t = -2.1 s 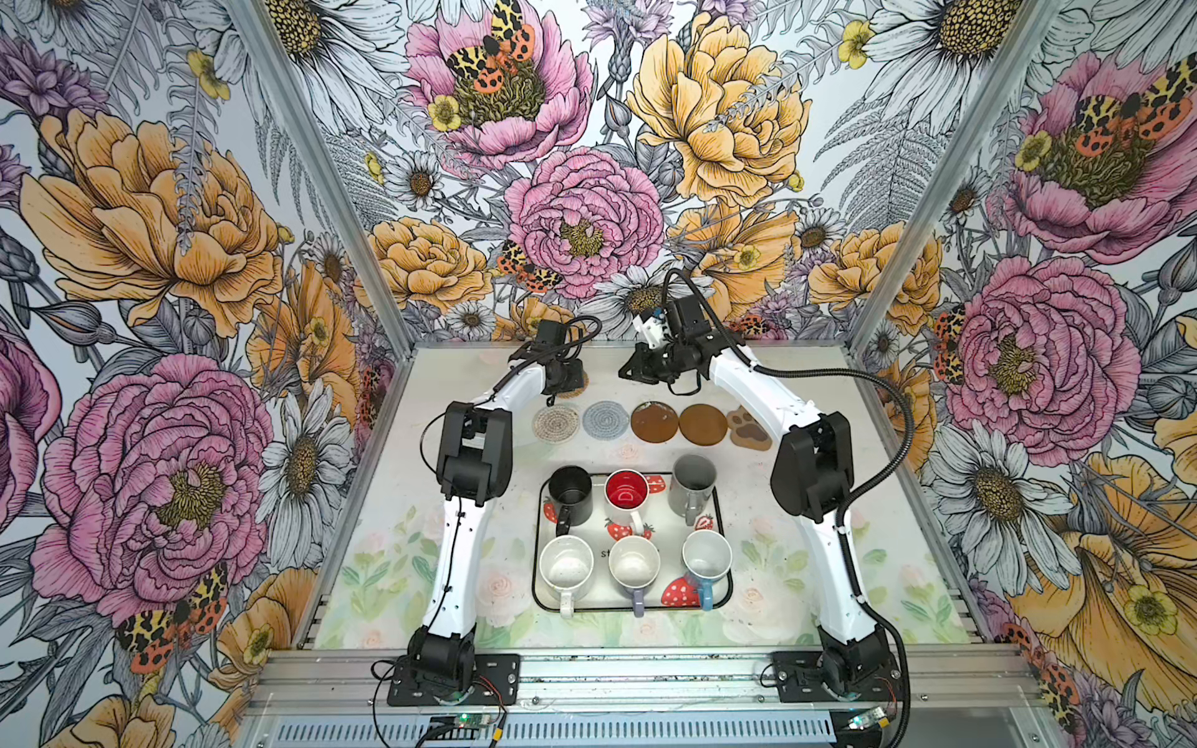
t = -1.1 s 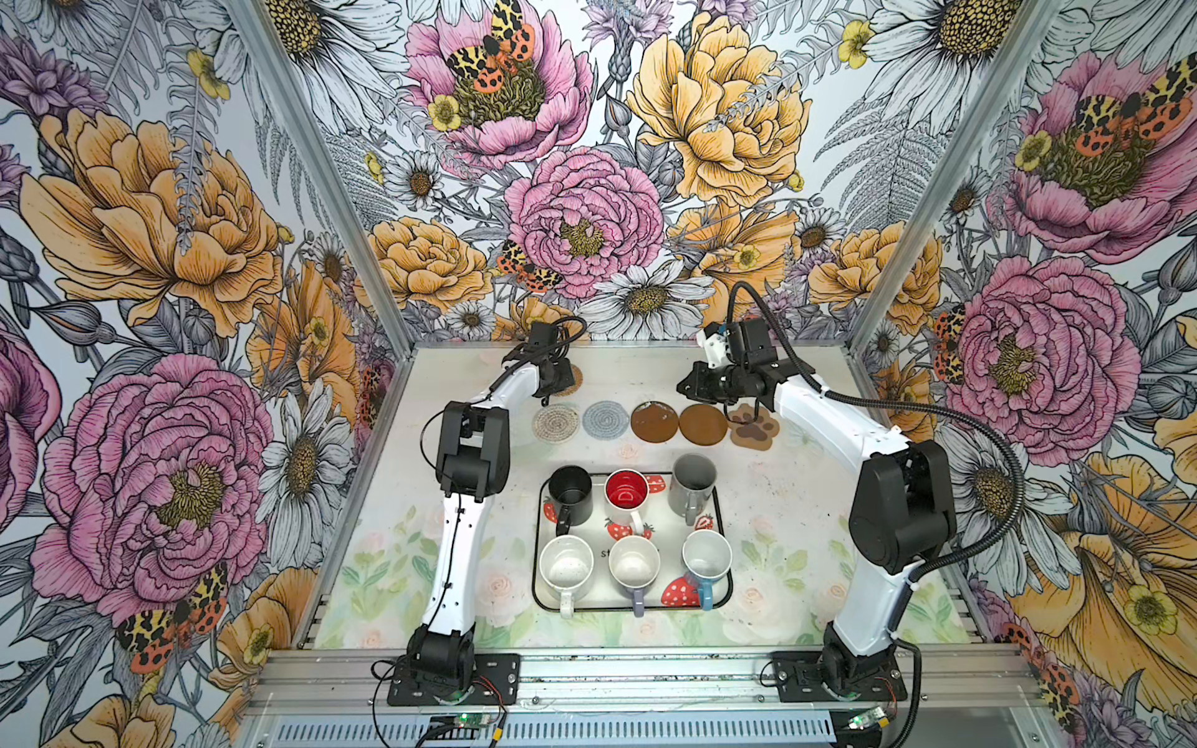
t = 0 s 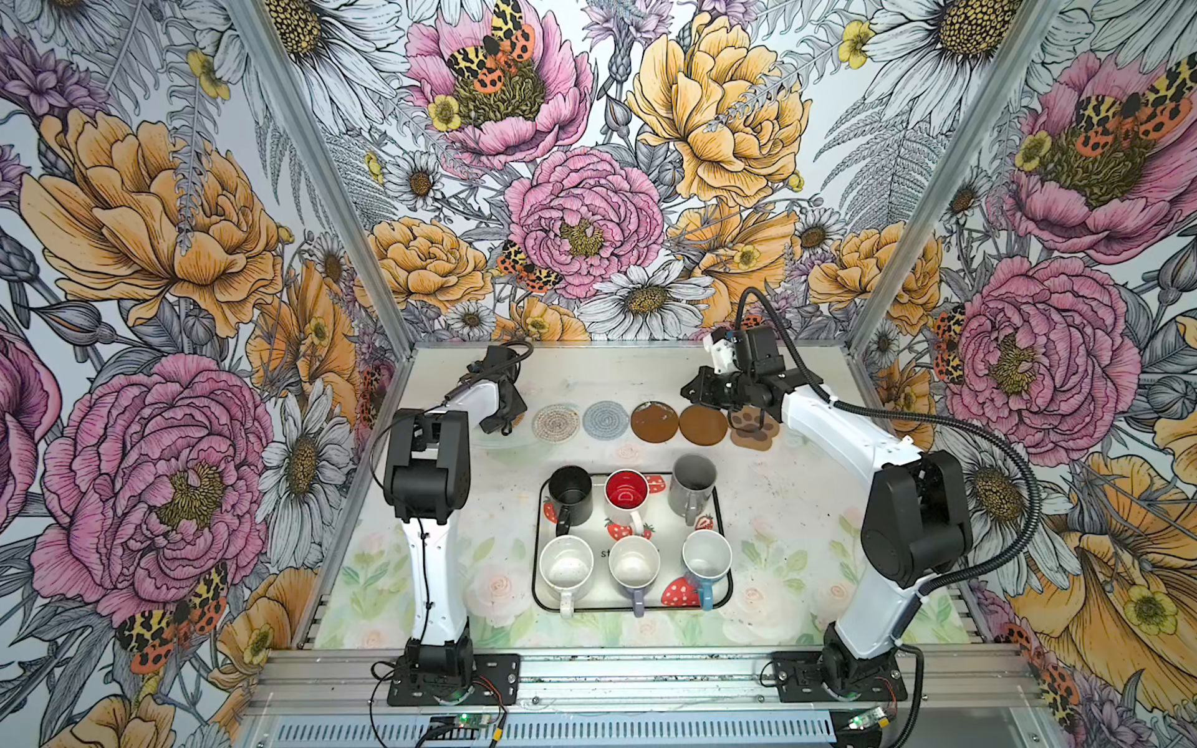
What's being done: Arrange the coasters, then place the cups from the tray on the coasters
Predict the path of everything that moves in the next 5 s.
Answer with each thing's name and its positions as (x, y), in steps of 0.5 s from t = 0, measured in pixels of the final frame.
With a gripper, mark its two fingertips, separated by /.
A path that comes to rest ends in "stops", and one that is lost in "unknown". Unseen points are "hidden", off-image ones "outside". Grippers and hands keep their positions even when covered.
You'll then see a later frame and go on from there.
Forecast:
robot's left gripper: (502, 417)/(503, 417) (506, 431)/(507, 430) (512, 429)/(513, 428) (515, 424)/(516, 423) (518, 416)/(519, 416) (516, 376)/(517, 376) (538, 383)/(539, 382) (541, 405)/(558, 402) (531, 406)/(561, 401) (518, 408)/(551, 400) (516, 408)/(548, 400)
robot's right gripper: (682, 392)/(682, 392) (679, 393)/(680, 393) (679, 394)/(680, 394) (679, 396)/(679, 396) (679, 397)/(680, 397) (687, 387)/(688, 387) (697, 413)/(701, 413) (707, 459)/(721, 458) (697, 497)/(722, 495) (684, 506)/(710, 503) (683, 507)/(704, 505)

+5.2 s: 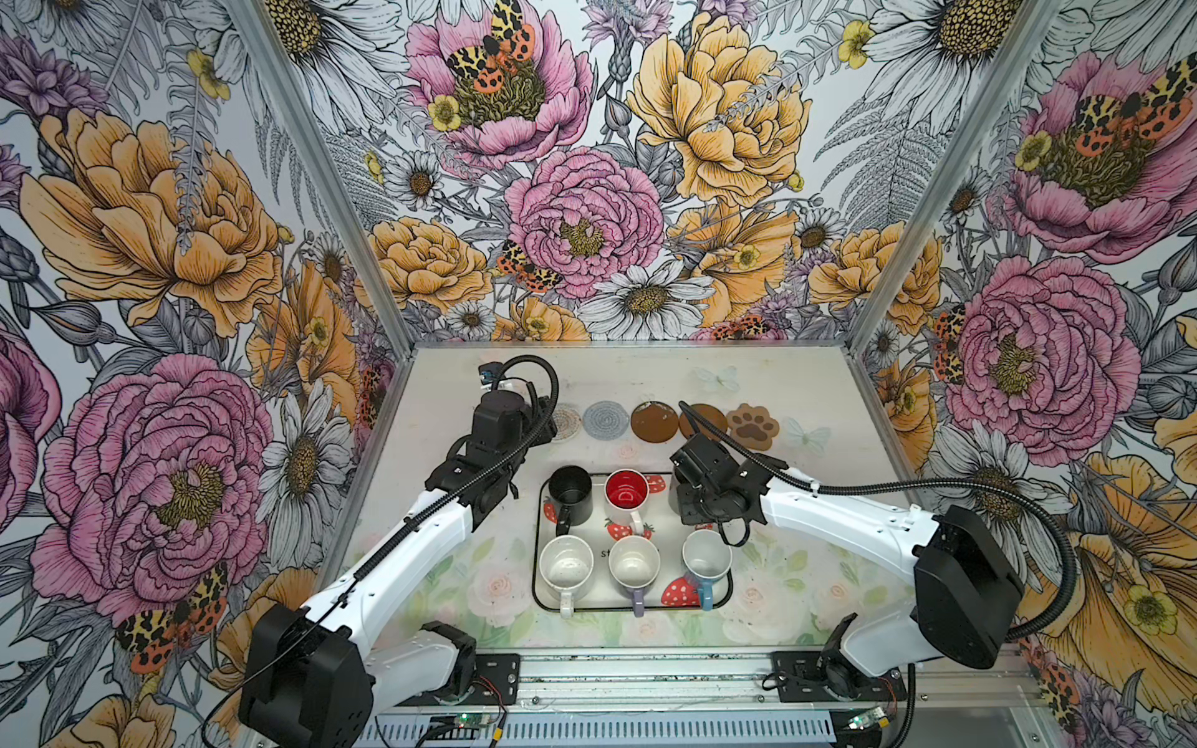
grey mug: (692, 488) (692, 488) (692, 488) (691, 481) (696, 455) (720, 425) (737, 413) (752, 405) stops
robot's right gripper: (685, 507)/(702, 505) (692, 508)/(698, 507) (694, 507)/(700, 506) (695, 498)/(701, 497) (698, 479)/(704, 478) (721, 446)/(728, 445) (741, 430)/(747, 429) (755, 426)/(761, 426) stops

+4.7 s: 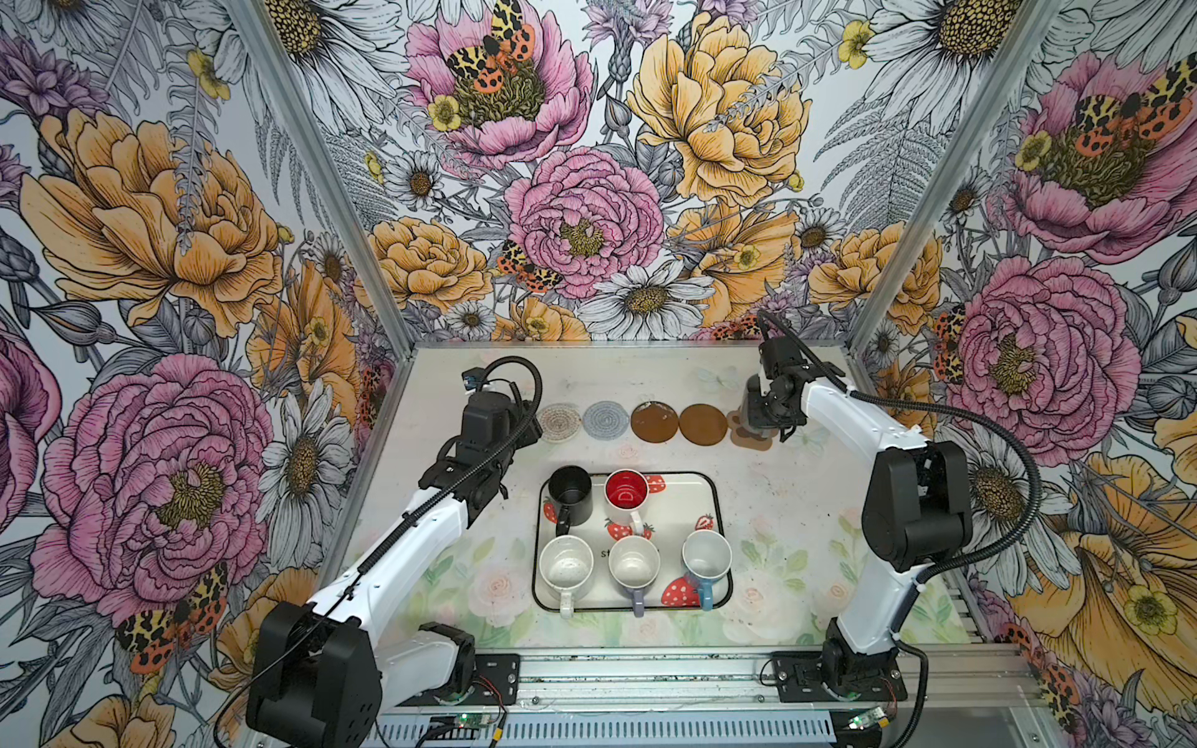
robot's right gripper: (761, 420)/(767, 420) (758, 423)/(764, 423) (758, 422)/(764, 422) (757, 423)/(763, 423) (758, 423)/(764, 423) (759, 423)/(765, 423) (759, 423)/(765, 423) (755, 422)/(769, 422) (756, 415)/(786, 415) (767, 389)/(799, 393) (725, 364)/(752, 374)

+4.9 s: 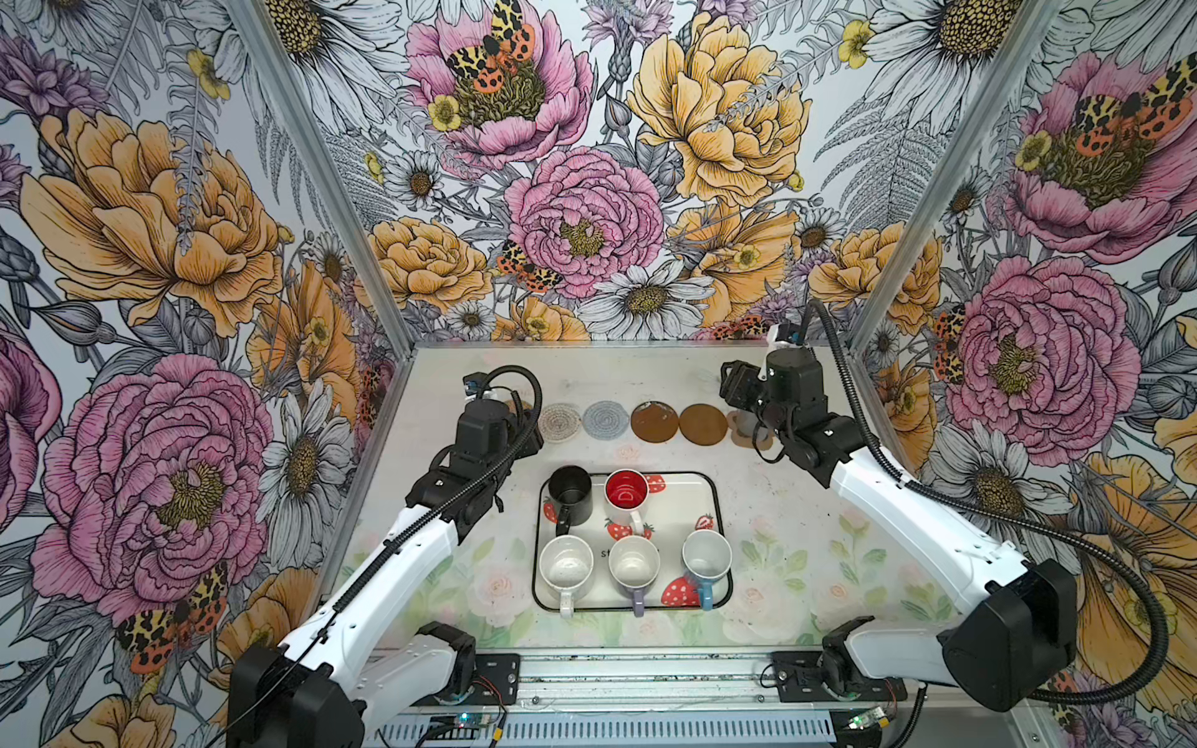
black mug: (570, 497) (570, 497) (570, 497) (570, 497) (570, 497) (570, 497) (570, 497) (570, 497) (569, 492) (561, 481) (543, 455)
robot's left gripper: (503, 422)/(535, 413) (544, 455)/(578, 458) (546, 489)/(582, 496) (544, 505)/(578, 511) (547, 512)/(576, 518) (548, 514)/(573, 519) (555, 514)/(573, 517) (560, 516)/(569, 518) (559, 511)/(567, 513) (548, 498)/(557, 499) (531, 466)/(539, 465)
robot's right gripper: (725, 366)/(753, 375) (709, 370)/(733, 380) (698, 372)/(722, 381) (696, 371)/(719, 380) stops

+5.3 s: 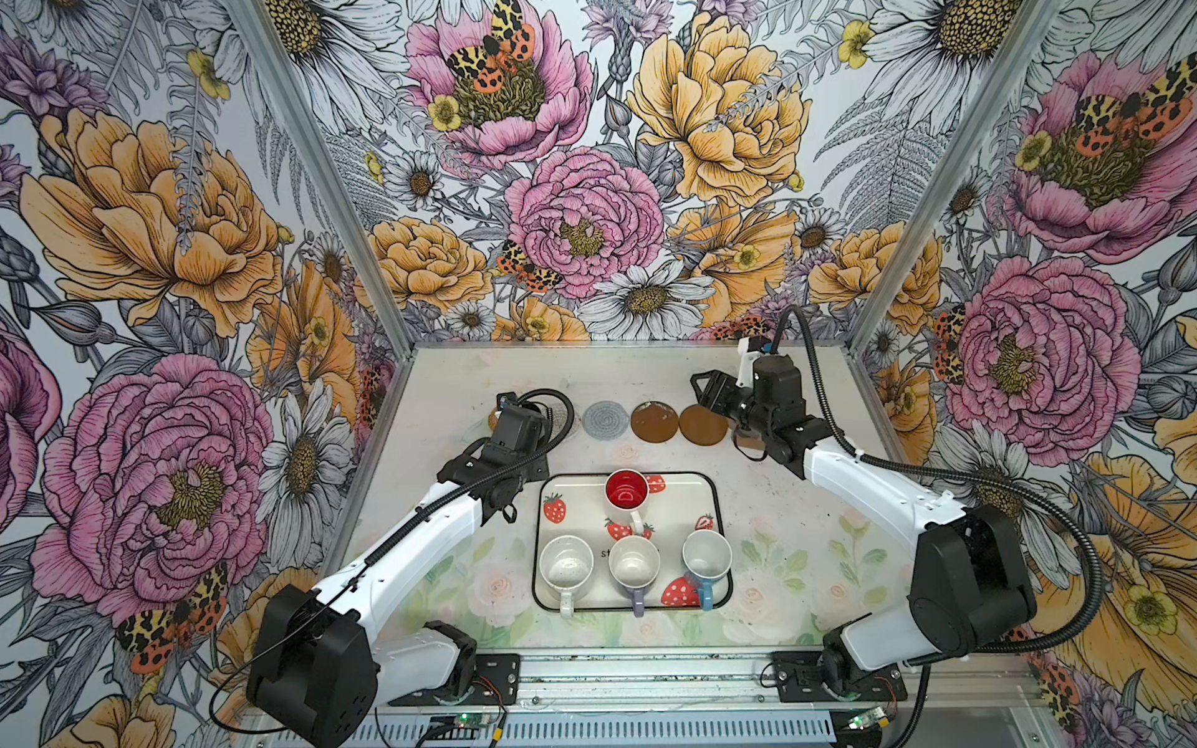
black mug: (531, 438) (521, 416) (517, 408) stops
robot's left gripper: (520, 453)/(529, 452) (513, 435)/(521, 434) (513, 429)/(521, 428) (511, 424)/(519, 422) stops

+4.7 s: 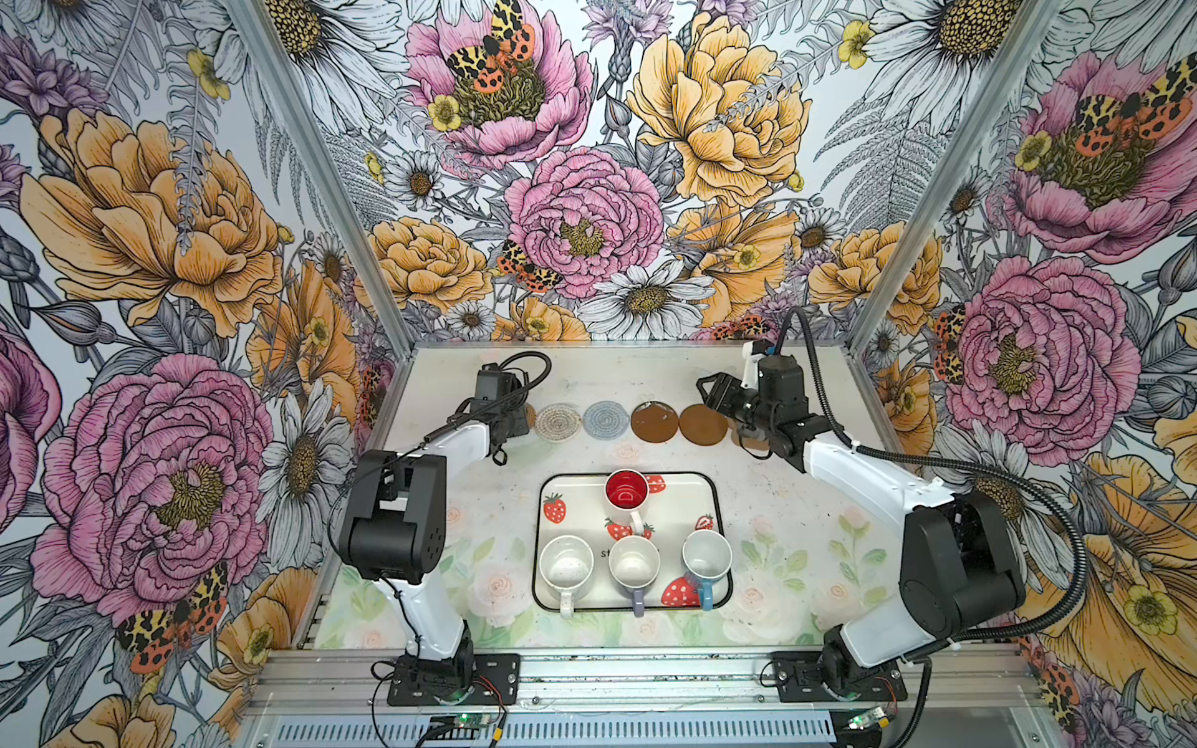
robot's left gripper: (505, 419)/(512, 417) (506, 418)/(513, 417) (506, 418)/(513, 417) (498, 414)/(519, 410) (501, 392)/(528, 386) (524, 400)/(553, 395) (520, 407)/(551, 402) stops
robot's right gripper: (699, 382)/(719, 391) (699, 382)/(719, 392) (699, 382)/(718, 392) (698, 383)/(718, 393) (698, 385)/(718, 395) (692, 388)/(712, 395) (708, 422)/(731, 425) (709, 486)/(734, 484) (713, 533)/(739, 528) (707, 575)/(735, 570) (703, 597)/(734, 592)

